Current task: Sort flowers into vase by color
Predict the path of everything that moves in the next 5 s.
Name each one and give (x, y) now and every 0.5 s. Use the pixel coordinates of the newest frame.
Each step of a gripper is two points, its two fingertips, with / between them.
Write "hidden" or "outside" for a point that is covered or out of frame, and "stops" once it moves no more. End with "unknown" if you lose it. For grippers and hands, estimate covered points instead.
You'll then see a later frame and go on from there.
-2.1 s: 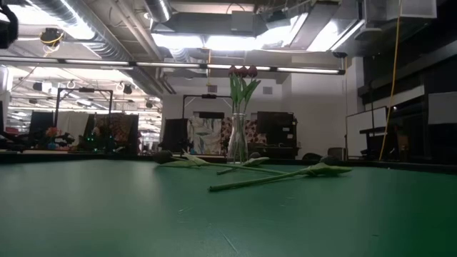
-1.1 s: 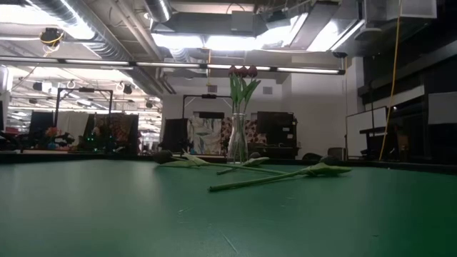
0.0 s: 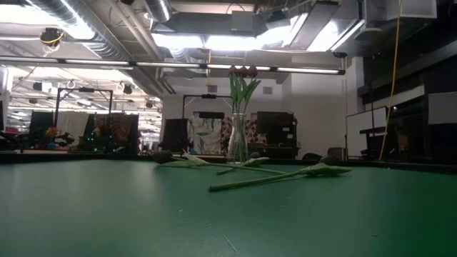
robot's left gripper: outside outside outside outside outside outside outside (183, 19)/(190, 5) (181, 31)/(189, 18) (181, 36)/(190, 24) (177, 44)/(186, 33)
robot's right gripper: outside outside outside outside outside outside (420, 19)/(407, 32) (378, 27)/(366, 36) (329, 50)/(316, 52) (232, 94)/(238, 94) (197, 137)/(206, 135)

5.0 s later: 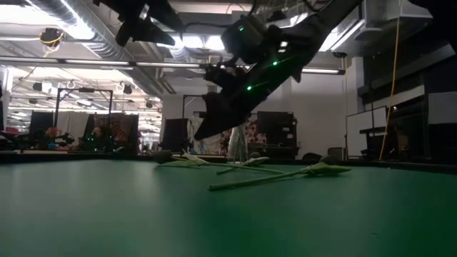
dark tulip with green stem: (203, 163) (203, 163) (203, 163) (205, 122) (207, 98) hidden hidden hidden hidden hidden hidden
robot's left gripper: (177, 44)/(186, 33) (174, 47)/(184, 36) (174, 47)/(184, 36) (175, 46)/(184, 34) (175, 36)/(184, 22) (176, 4)/outside outside outside outside outside outside
robot's right gripper: (197, 137)/(206, 135) (202, 164)/(210, 161) (210, 170)/(212, 169) (208, 147)/(208, 147) (222, 80)/(222, 80) outside outside outside outside outside outside

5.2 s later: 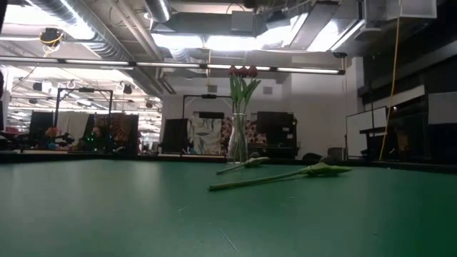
dark tulip with green stem: hidden hidden (413, 1) (410, 2) (404, 4) (397, 8) (392, 12) (386, 20) (363, 34) (339, 49) (324, 57)
robot's left gripper: outside outside outside outside outside outside outside outside outside (334, 42)/(334, 42) (335, 40)/(335, 40)
robot's right gripper: outside outside outside outside outside outside outside outside outside outside/(329, 15) (320, 18)/(312, 33)

